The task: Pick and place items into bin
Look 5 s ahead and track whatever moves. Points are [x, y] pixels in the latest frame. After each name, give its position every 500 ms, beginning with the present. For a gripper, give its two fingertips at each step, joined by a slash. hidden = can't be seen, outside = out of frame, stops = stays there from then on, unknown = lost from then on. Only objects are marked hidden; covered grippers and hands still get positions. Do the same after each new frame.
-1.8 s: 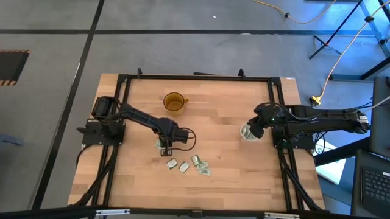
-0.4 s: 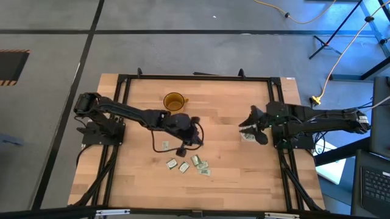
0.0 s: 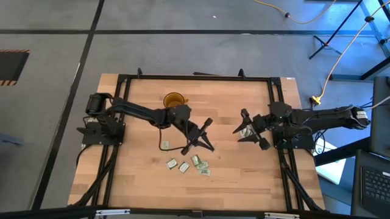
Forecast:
small green-white packet: [214, 151] [218, 148] [218, 147] [219, 145] [219, 144] [219, 143] [225, 142] [230, 141] [237, 139] [246, 136] [247, 135]
robot's left gripper: [214, 150]/[214, 150] [216, 148]/[216, 148] [216, 148]/[216, 148] [216, 148]/[216, 148] [218, 146]/[218, 146] [218, 146]/[218, 146] [218, 146]/[218, 146] [220, 141]/[217, 146] [210, 140]/[208, 145] [208, 142]/[206, 146] [201, 145]/[199, 149]
robot's right gripper: [238, 141]/[233, 133] [225, 145]/[221, 137] [222, 148]/[219, 141] [222, 147]/[219, 142] [222, 146]/[219, 142] [220, 144]/[219, 140] [219, 142]/[219, 142] [224, 142]/[224, 141] [245, 135]/[245, 135] [254, 134]/[254, 134] [254, 134]/[254, 134]

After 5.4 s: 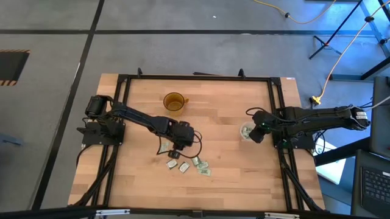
small green-white packet: [165, 145] hidden hidden hidden hidden hidden hidden [211, 116] [212, 118] stops
robot's left gripper: [187, 142]/[185, 146] [170, 139]/[169, 142] [165, 142]/[165, 145] [165, 144]/[165, 145] [170, 142]/[170, 142] [202, 133]/[202, 133] [211, 116]/[211, 116] stops
robot's right gripper: [253, 133]/[255, 132] [252, 131]/[254, 129] [251, 131]/[254, 128] [251, 131]/[253, 128] [245, 126]/[247, 124] [234, 129]/[234, 125] [222, 130]/[222, 125] [217, 125]/[218, 120] [216, 124]/[218, 119] stops

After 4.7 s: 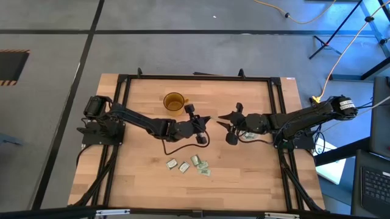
small green-white packet: [212, 118] [213, 119] [213, 119] [225, 120] [245, 123] [249, 127] hidden hidden hidden hidden [247, 131]
robot's left gripper: [210, 116]/[210, 116] [211, 117]/[211, 117] [211, 117]/[211, 117] [207, 116]/[209, 121] [203, 123]/[204, 127] [203, 123]/[204, 127] [203, 120]/[204, 124] [203, 120]/[204, 124] [202, 121]/[203, 125] [198, 128]/[198, 132] [184, 156]/[183, 160]
robot's right gripper: [217, 122]/[218, 118] [216, 122]/[217, 118] [217, 121]/[217, 121] [223, 119]/[223, 119] [256, 125]/[256, 125] [257, 134]/[257, 134] [253, 137]/[253, 137] [251, 136]/[251, 136] [250, 137]/[252, 134] [250, 135]/[252, 131] [244, 133]/[245, 130]

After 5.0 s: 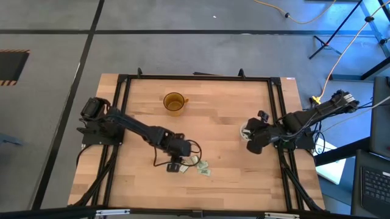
small green-white packet: hidden hidden hidden hidden hidden [214, 127] [216, 125] [217, 126] [217, 125] [220, 124] [237, 127]
robot's left gripper: [184, 156]/[183, 160] [174, 159]/[174, 163] [174, 159]/[174, 161] [177, 160]/[177, 160] [197, 137]/[197, 137] [215, 124]/[215, 124] [215, 122]/[215, 122] [217, 122]/[217, 122] [217, 122]/[217, 123] [215, 120]/[216, 124] [206, 134]/[206, 139]
robot's right gripper: [244, 133]/[245, 130] [242, 134]/[243, 130] [242, 133]/[243, 130] [242, 134]/[243, 130] [234, 137]/[234, 132] [222, 131]/[224, 123] [216, 132]/[218, 124] [214, 129]/[216, 124] [215, 127]/[215, 126] [217, 127]/[217, 127] [243, 131]/[244, 131]

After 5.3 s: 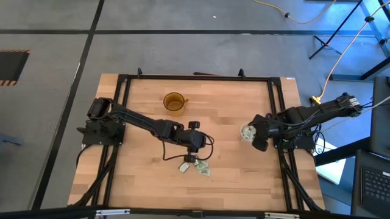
robot's left gripper: [203, 142]/[203, 146] [203, 142]/[203, 146] [203, 142]/[203, 146] [203, 142]/[203, 146] [203, 142]/[202, 146] [203, 142]/[202, 146] [197, 151]/[196, 155] [198, 156]/[197, 160] [197, 153]/[196, 158] [197, 154]/[196, 157] [196, 152]/[195, 154]
robot's right gripper: [254, 136]/[255, 136] [249, 137]/[249, 136] [250, 136]/[250, 135] [248, 134]/[251, 131] [247, 132]/[249, 129] [247, 134]/[250, 131] [247, 128]/[249, 124] stops

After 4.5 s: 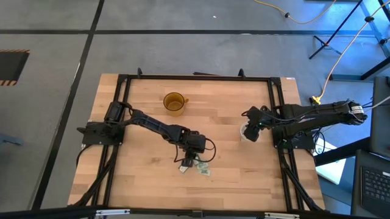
small green-white packet: [196, 160] [196, 160] [196, 160] [197, 160] [198, 159] [199, 156] [204, 147] [217, 128] [221, 123] [223, 122] [225, 121]
robot's left gripper: [197, 154]/[196, 157] [196, 152]/[195, 154] [199, 150]/[198, 153] [199, 151]/[199, 155] [199, 153]/[198, 156] [199, 152]/[198, 153] [205, 144]/[205, 145] [218, 120]/[218, 121] [220, 118]/[220, 119] [223, 118]/[223, 119] [223, 118]/[223, 119]
robot's right gripper: [246, 127]/[248, 123] [246, 127]/[248, 123] [246, 127]/[249, 123] [246, 127]/[249, 123] [246, 127]/[249, 123] [246, 127]/[248, 123] [236, 131]/[237, 127] [230, 133]/[231, 127] [225, 129]/[225, 121] [224, 125]/[225, 119] [224, 122]/[225, 121]

